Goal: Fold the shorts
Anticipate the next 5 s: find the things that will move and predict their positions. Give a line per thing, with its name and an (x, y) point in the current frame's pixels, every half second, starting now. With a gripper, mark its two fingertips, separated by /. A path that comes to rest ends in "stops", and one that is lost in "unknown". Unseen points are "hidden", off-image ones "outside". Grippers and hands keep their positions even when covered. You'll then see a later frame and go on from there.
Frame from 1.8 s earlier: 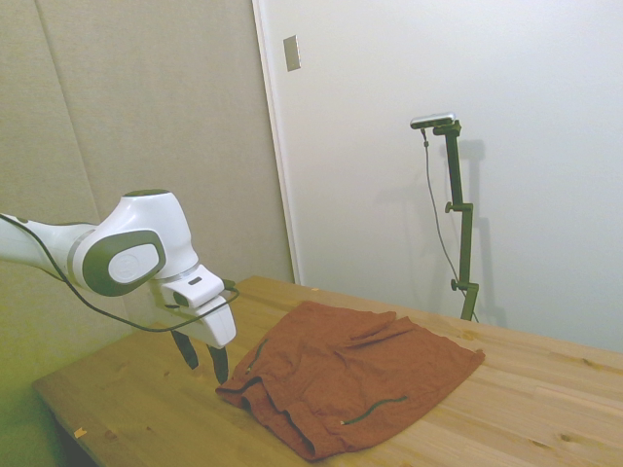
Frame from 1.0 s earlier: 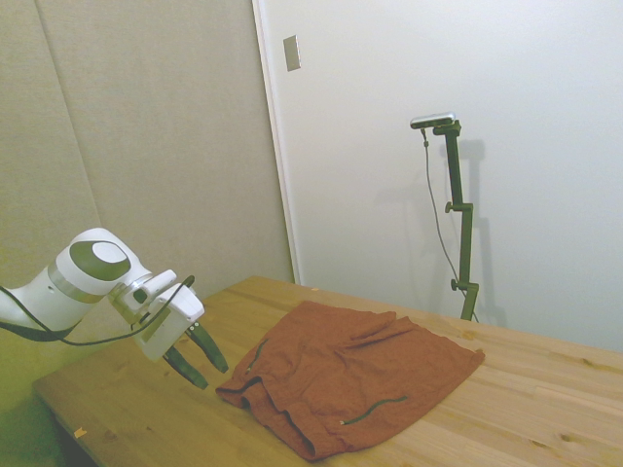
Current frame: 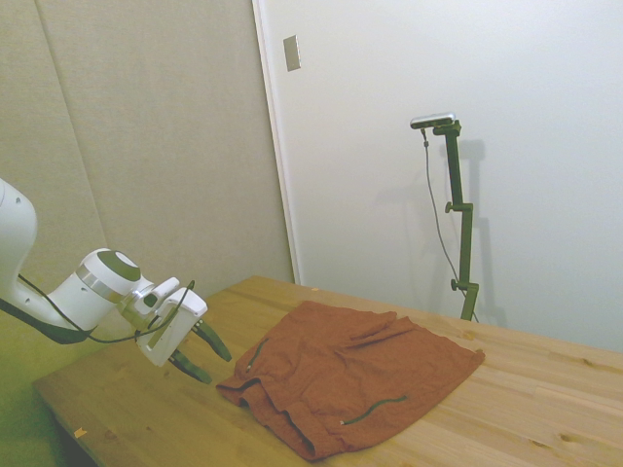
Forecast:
rust-orange shorts: (347, 375) (347, 375) (347, 375) (347, 375) (346, 374) (343, 374) (337, 379) (344, 384) (350, 387) stops
gripper: (228, 358)/(210, 378) (233, 365)/(215, 384) (241, 369)/(223, 387) (240, 375)/(227, 389) (234, 380)/(229, 384) (218, 370)/(218, 370) (222, 350)/(222, 350) (257, 353)/(257, 353) (309, 433)/(309, 433) (334, 455)/(334, 455) (335, 439)/(324, 430)

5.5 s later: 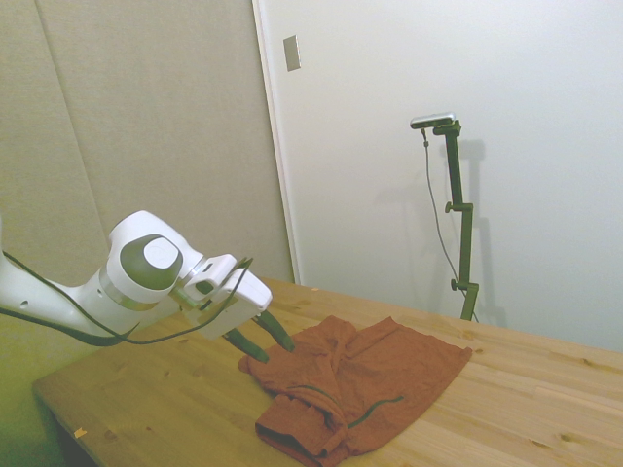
rust-orange shorts: (350, 385) (350, 385) (350, 385) (351, 385) (351, 385) (352, 385) (352, 385) (352, 385) (355, 385) (360, 387) (364, 388)
gripper: (292, 349)/(273, 356) (260, 350)/(237, 369) (255, 348)/(233, 366) (269, 348)/(246, 365) (273, 347)/(250, 364) (273, 351)/(254, 365) (271, 357)/(261, 365) (267, 362)/(267, 362) (279, 353)/(279, 353) (316, 345)/(316, 345) (353, 341)/(353, 341)

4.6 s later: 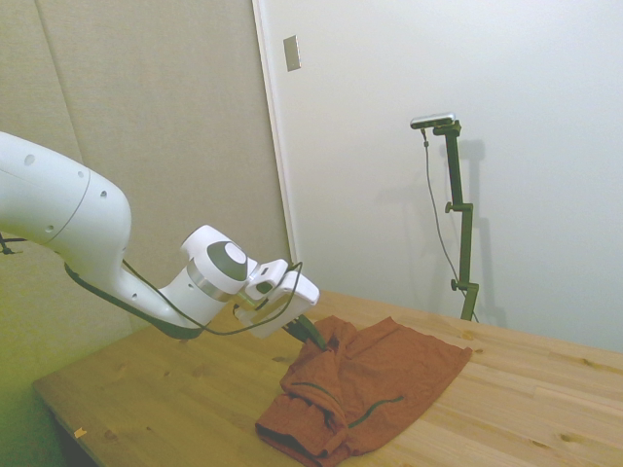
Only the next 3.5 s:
gripper: (327, 346)/(327, 346) (356, 339)/(356, 339) (382, 330)/(382, 330) (408, 322)/(408, 322) (434, 310)/(434, 310) (450, 318)/(448, 319) (467, 323)/(451, 327) (350, 342)/(324, 334)

